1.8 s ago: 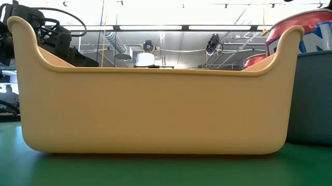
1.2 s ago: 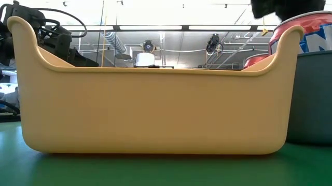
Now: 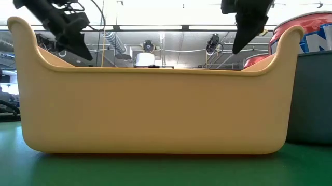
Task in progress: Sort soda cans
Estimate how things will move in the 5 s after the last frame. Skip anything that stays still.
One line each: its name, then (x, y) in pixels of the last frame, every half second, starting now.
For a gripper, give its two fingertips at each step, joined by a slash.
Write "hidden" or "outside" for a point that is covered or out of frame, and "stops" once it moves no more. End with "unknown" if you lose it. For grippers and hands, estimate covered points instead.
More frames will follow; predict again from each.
robot's left gripper: (92, 60)/(93, 60) (87, 77)/(93, 77) (83, 82)/(89, 84) (90, 90)/(97, 91) (93, 91)/(98, 91) (90, 93)/(93, 93) (99, 78)/(102, 78) (100, 83)/(104, 83) (100, 88)/(105, 89) stops
robot's right gripper: (235, 52)/(235, 53) (228, 50)/(228, 52) (226, 49)/(226, 51) (226, 48)/(226, 51) (225, 48)/(225, 50) (225, 48)/(225, 50) (226, 47)/(225, 50) (226, 47)/(225, 50) stops

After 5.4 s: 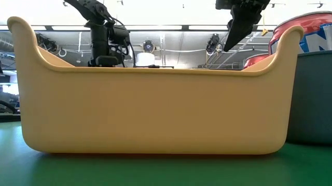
robot's left gripper: (100, 87)/(104, 88) (99, 86)/(104, 86) (101, 91)/(107, 90) (104, 92)/(107, 90) (116, 90)/(117, 86) (135, 84)/(136, 80) (137, 85)/(137, 81) (128, 88)/(127, 84) (122, 72)/(122, 70) (115, 43)/(115, 38) (116, 43)/(116, 39)
robot's right gripper: (228, 45)/(226, 50) (229, 45)/(226, 50) (229, 44)/(227, 50) (229, 44)/(227, 50) (217, 37)/(216, 43) (168, 36)/(171, 42) (146, 56)/(155, 65) (138, 65)/(149, 73) (134, 55)/(146, 64) (133, 49)/(145, 60) (133, 45)/(143, 55)

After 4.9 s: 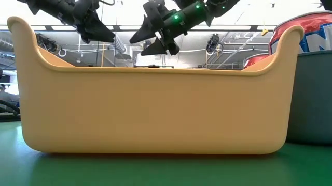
red Fanta can: (261, 90) (261, 90) (261, 90) (261, 90) (261, 90) (261, 90) (260, 90) (256, 89) (253, 88) stops
red Fanta can: hidden hidden hidden (144, 70) (191, 24) (247, 15) (289, 29) hidden hidden hidden hidden
robot's left gripper: (115, 42)/(115, 37) (116, 46)/(117, 42) (116, 48)/(115, 44) (116, 48)/(116, 43) (118, 42)/(119, 38) stops
robot's right gripper: (131, 43)/(141, 54) (131, 65)/(140, 71) (134, 89)/(142, 90) (133, 77)/(139, 79) (187, 18)/(193, 23) (246, 7)/(255, 15) (283, 32)/(293, 42) (282, 52)/(292, 60) (279, 71)/(288, 77) (276, 70)/(286, 80) (279, 68)/(284, 75)

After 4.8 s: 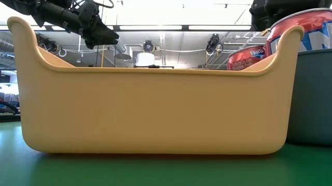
red Fanta can: (303, 72) (305, 71) (305, 71) (306, 71) (307, 70) (313, 68) (309, 69) (307, 70) stops
red Fanta can: (253, 86) (254, 85) (257, 83) (260, 82) (260, 82) (263, 81) (263, 83) stops
robot's left gripper: (118, 42)/(119, 37) (118, 42)/(119, 36) (118, 42)/(119, 36) (118, 42)/(119, 36) (118, 42)/(119, 36) (118, 42)/(119, 36) (118, 42)/(119, 36) (118, 43)/(119, 37) (118, 43)/(119, 38) (119, 46)/(119, 41) (120, 49)/(121, 45)
robot's right gripper: (277, 70)/(285, 78) (279, 67)/(286, 74) (288, 66)/(292, 77) (256, 48)/(262, 56) (250, 58)/(251, 59) (267, 59)/(267, 59) (297, 59)/(297, 59) (285, 62)/(285, 62) (270, 49)/(270, 50) (259, 47)/(259, 50) (260, 33)/(254, 47)

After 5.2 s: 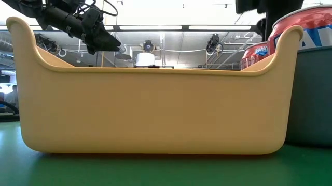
yellow plastic bin: (155, 101) (155, 101) (155, 101) (155, 101) (155, 101) (155, 101) (155, 101) (155, 101) (155, 99) (156, 93) (146, 87)
robot's left gripper: (120, 49)/(121, 45) (120, 50)/(121, 45) (132, 56)/(131, 54) (132, 47)/(132, 47) (135, 48)/(135, 48) (135, 55)/(135, 55) (131, 32)/(131, 32) (144, 34)/(142, 29) (172, 66)/(166, 46) (169, 99)/(168, 89) (147, 104)/(147, 104)
robot's right gripper: (269, 47)/(265, 57) (234, 60)/(235, 64) (219, 54)/(219, 60) (225, 32)/(224, 36) (251, 52)/(250, 54) (246, 40)/(244, 48) (301, 6)/(299, 9) outside outside outside outside

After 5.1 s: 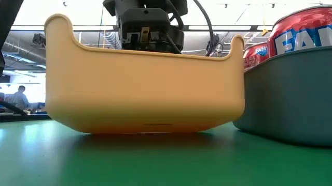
yellow plastic bin: (144, 86) (111, 105) (130, 105) (130, 105) (130, 105) (130, 105) (130, 105) (131, 103) (135, 99) (137, 105) (137, 105)
silver and blue can with orange slice: hidden (199, 97) (199, 97) (199, 97) (199, 97) (199, 97) (192, 77) (178, 49) (170, 75) (168, 87) (167, 92)
robot's left gripper: (146, 104)/(146, 104) (132, 97)/(132, 97) (135, 99)/(134, 98) (140, 74)/(138, 74) (146, 28)/(144, 17) (134, 28)/(130, 16) (135, 29)/(131, 18) (135, 26)/(132, 15) (136, 29)/(132, 18) (134, 35)/(131, 25) (134, 39)/(131, 29)
robot's right gripper: outside (283, 1)/(281, 5) (226, 12)/(225, 15) (207, 37)/(206, 46) (199, 64)/(198, 69) (194, 82)/(195, 88) (196, 70)/(196, 77) (174, 33)/(173, 46) (168, 71)/(167, 80) (165, 82)/(164, 88) (161, 83)/(163, 89)

